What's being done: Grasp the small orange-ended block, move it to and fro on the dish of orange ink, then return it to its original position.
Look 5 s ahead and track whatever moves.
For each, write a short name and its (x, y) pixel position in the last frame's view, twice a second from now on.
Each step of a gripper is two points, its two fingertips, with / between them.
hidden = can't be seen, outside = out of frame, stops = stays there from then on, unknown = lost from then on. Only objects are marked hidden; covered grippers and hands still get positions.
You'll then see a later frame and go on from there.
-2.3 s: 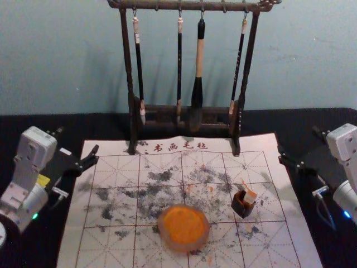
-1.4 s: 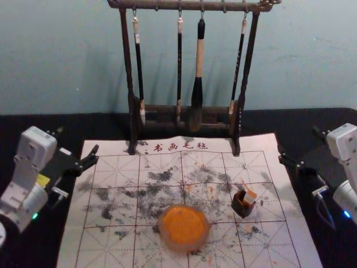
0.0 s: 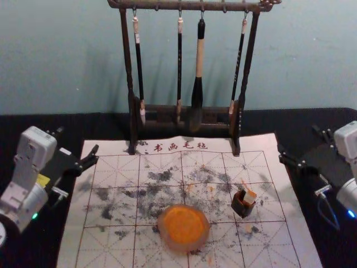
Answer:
small orange-ended block: (248, 202) (248, 202) (248, 202) (248, 202) (248, 202) (248, 202) (248, 202) (248, 202) (249, 201) (249, 199) (249, 194)
robot's right gripper: (281, 144)/(313, 126) (269, 157)/(298, 135) (249, 190)/(274, 163) (243, 203)/(265, 177) (239, 206)/(260, 181) (239, 205)/(261, 180) (240, 203)/(258, 182) (246, 197)/(254, 187) (250, 194)/(252, 191) (250, 194)/(252, 191) (251, 187)/(254, 185)

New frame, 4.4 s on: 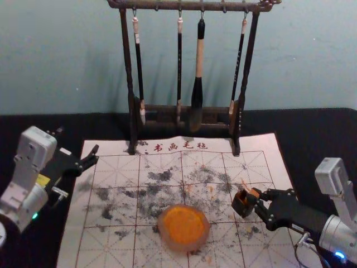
small orange-ended block: (249, 200) (249, 195) (246, 185) (240, 171) (216, 197) (200, 216) (191, 225) (184, 225) (183, 220) (190, 215) (198, 218)
robot's right gripper: (250, 194)/(252, 191) (251, 189)/(254, 186) (254, 174)/(257, 171) (240, 166)/(243, 162) (213, 192)/(215, 188) (196, 211)/(198, 207) (187, 220)/(189, 216) (180, 220)/(181, 216) (178, 214)/(180, 210) (185, 208)/(187, 204) (196, 210)/(198, 205)

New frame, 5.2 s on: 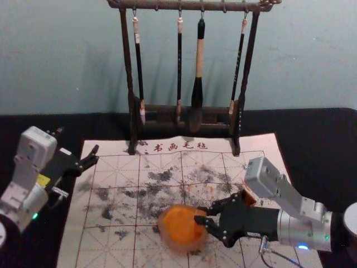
small orange-ended block: (200, 222) (195, 229) (192, 226) (191, 221) (189, 215) (195, 216) (193, 225) (185, 229) (180, 225) (183, 218) (191, 219)
robot's right gripper: (197, 216)/(198, 211) (192, 224)/(194, 220) (182, 228)/(183, 224) (177, 221)/(178, 216) (183, 208)/(185, 204) (193, 209)/(195, 205) (190, 221)/(191, 216) (181, 224)/(182, 219) (175, 220)/(177, 216) (180, 210)/(181, 206) (189, 209)/(190, 205)

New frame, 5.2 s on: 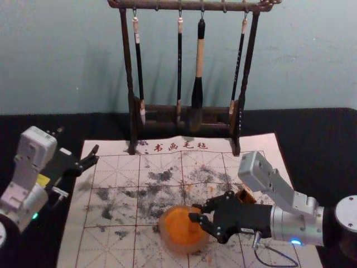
small orange-ended block: (194, 219) (191, 228) (184, 228) (183, 220) (191, 219) (201, 213) (214, 198) (233, 185) (248, 182) (250, 188) (249, 195)
robot's right gripper: (191, 213)/(193, 208) (188, 223)/(189, 219) (179, 223)/(181, 219) (180, 213)/(181, 209) (189, 210)/(191, 206) (196, 216)/(197, 212) (204, 202)/(205, 198) (235, 176)/(238, 172) (250, 176)/(252, 172) (252, 183)/(254, 180) (250, 189)/(253, 186)

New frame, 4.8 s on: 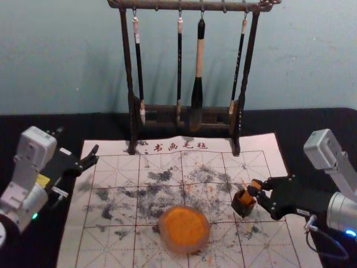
small orange-ended block: (249, 192) (249, 199) (248, 201) stops
robot's right gripper: (251, 187)/(253, 183) (249, 193)/(251, 190) (247, 196)/(250, 193) (248, 196)/(250, 192) (245, 198)/(250, 190) (239, 204)/(254, 183) (238, 207)/(257, 180) (249, 156)/(276, 135) (269, 168)/(299, 152) (270, 174)/(300, 159) (270, 174)/(300, 158)

